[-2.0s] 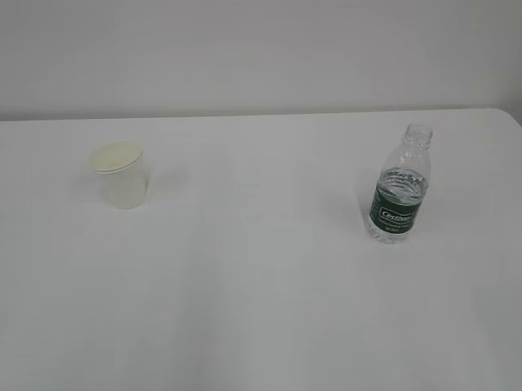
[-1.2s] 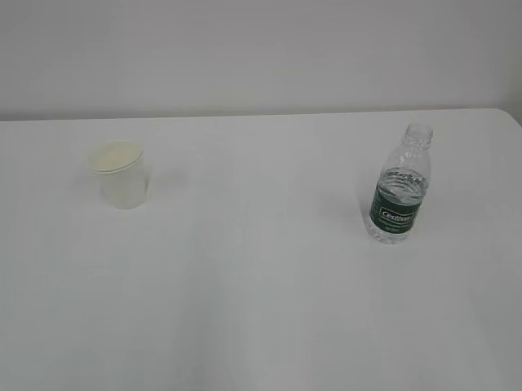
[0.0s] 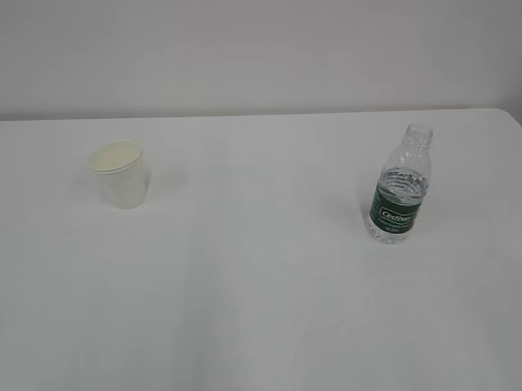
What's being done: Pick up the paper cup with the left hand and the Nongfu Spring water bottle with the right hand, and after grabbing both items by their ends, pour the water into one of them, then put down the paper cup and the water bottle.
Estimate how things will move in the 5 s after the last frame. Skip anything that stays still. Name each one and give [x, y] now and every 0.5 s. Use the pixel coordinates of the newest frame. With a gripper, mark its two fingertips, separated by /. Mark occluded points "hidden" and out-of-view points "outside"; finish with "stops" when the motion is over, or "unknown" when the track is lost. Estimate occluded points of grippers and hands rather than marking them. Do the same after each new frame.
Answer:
robot's left gripper: outside outside outside outside outside outside outside [10, 81]/[45, 82] [2, 119]/[37, 121] [14, 135]/[50, 140] [74, 191]/[104, 199]
robot's right gripper: outside outside outside outside outside outside outside [514, 109]/outside [462, 148]/[501, 139] [443, 186]/[479, 178] [427, 233]/[460, 224]

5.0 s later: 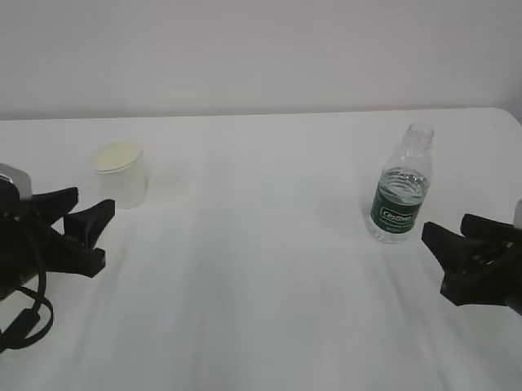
clear water bottle with green label: [400, 188] [400, 188] [400, 188] [400, 188] [400, 188] [400, 188] [401, 185] [401, 182] [404, 180] [416, 177] [422, 180]
robot's left gripper: [76, 196]/[106, 204] [82, 212]/[111, 221] [82, 212]/[111, 221] [82, 212]/[111, 220] [82, 212]/[111, 220] [82, 213]/[111, 221] [84, 219]/[112, 227] [87, 229]/[115, 237] [87, 229]/[115, 237] [88, 229]/[116, 237] [87, 227]/[125, 240]
robot's right gripper: [428, 233]/[461, 224] [422, 226]/[468, 219] [401, 229]/[444, 220] [383, 225]/[423, 217] [370, 216]/[408, 211] [366, 205]/[403, 200] [365, 200]/[401, 195] [369, 199]/[394, 195] [370, 198]/[395, 193] [384, 197]/[411, 189] [384, 207]/[410, 196]

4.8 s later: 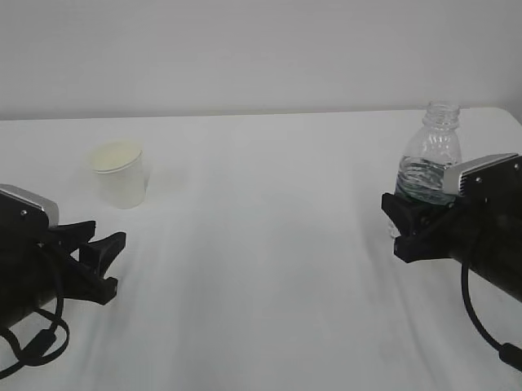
white paper cup: [120, 174] [120, 174] [120, 174] [120, 174] [120, 174] [116, 170] [120, 169] [123, 168] [124, 168] [125, 163] [122, 151]
robot's left gripper: [94, 230]/[118, 238] [68, 209]/[119, 217] [72, 174]/[123, 178] [92, 180]/[139, 183] [93, 179]/[137, 182] [82, 175]/[125, 176] [99, 171]/[140, 174] [104, 166]/[142, 169] [108, 168]/[139, 171] [112, 167]/[138, 169] [109, 150]/[136, 156]

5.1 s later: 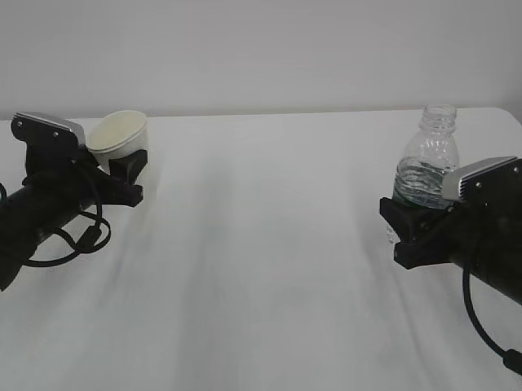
white paper cup: [122, 148] [169, 178] [229, 198] [288, 210] [332, 232] [345, 238] [351, 242] [353, 247] [357, 250] stops
clear water bottle with green label: [423, 182] [425, 194] [434, 198] [455, 191] [467, 183] [468, 176] [464, 176] [462, 181] [462, 185] [462, 187] [461, 191]
robot's left gripper: [112, 148]/[139, 155] [167, 167]/[187, 178] [228, 198]/[244, 214] [280, 197]/[296, 215] [331, 228]/[346, 250] [342, 225]/[357, 249] [340, 228]/[355, 252] [342, 235]/[356, 260] [348, 237]/[362, 263] stops
robot's right gripper: [385, 206]/[411, 195] [387, 216]/[414, 205] [393, 224]/[420, 213] [413, 205]/[443, 194] [429, 212]/[461, 201] [440, 217]/[470, 199] [440, 208]/[467, 183] [445, 216]/[469, 188] [449, 218]/[471, 188] [453, 219]/[472, 187] [454, 220]/[471, 186]

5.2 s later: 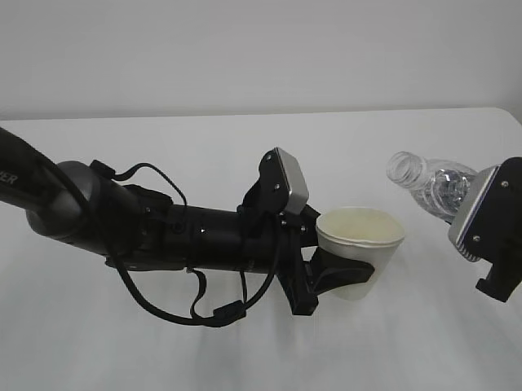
robot's right gripper: [455, 220]/[471, 186] [456, 220]/[470, 186] [457, 220]/[469, 185] [458, 221]/[468, 185] [459, 219]/[467, 183] [462, 218]/[469, 182] [463, 215]/[470, 179] [463, 209]/[469, 173] [464, 203]/[469, 168] [467, 197]/[474, 161] [468, 192]/[474, 157]

